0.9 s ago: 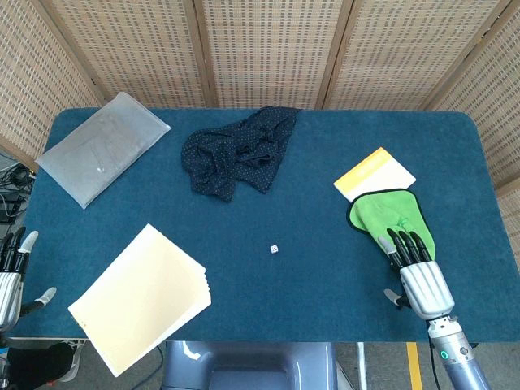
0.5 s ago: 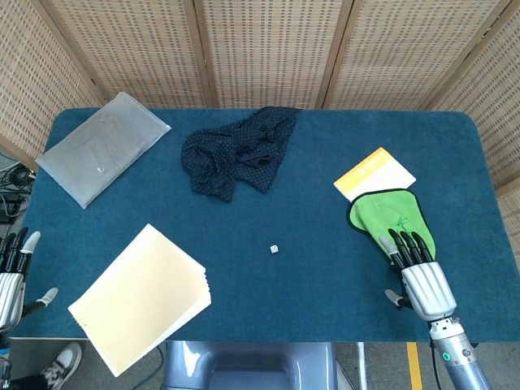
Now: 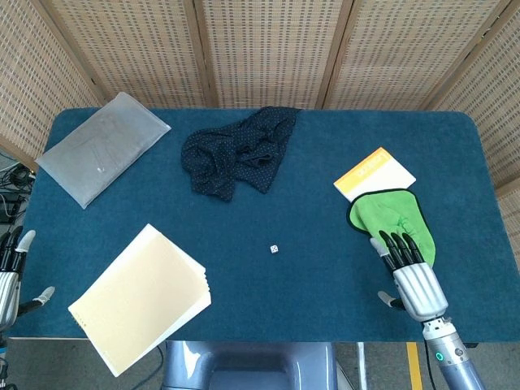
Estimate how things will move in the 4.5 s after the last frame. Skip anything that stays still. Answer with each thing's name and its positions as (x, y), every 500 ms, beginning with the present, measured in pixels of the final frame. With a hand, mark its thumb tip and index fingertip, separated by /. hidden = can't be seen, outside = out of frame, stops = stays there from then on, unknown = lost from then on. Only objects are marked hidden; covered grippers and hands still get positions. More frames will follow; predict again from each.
small white die: (274, 249) (274, 249) (274, 249) (274, 249) (274, 249) (273, 250) (273, 244) (287, 231) hidden (284, 202)
right robot hand: (379, 293)/(371, 239) (331, 271)/(321, 236) (301, 266)/(294, 239) (280, 261)/(275, 241) (278, 258)/(274, 242) (276, 256)/(273, 245) (275, 250)/(273, 240) (290, 234)/(286, 219) (303, 241)/(294, 209) (325, 257)/(312, 211)

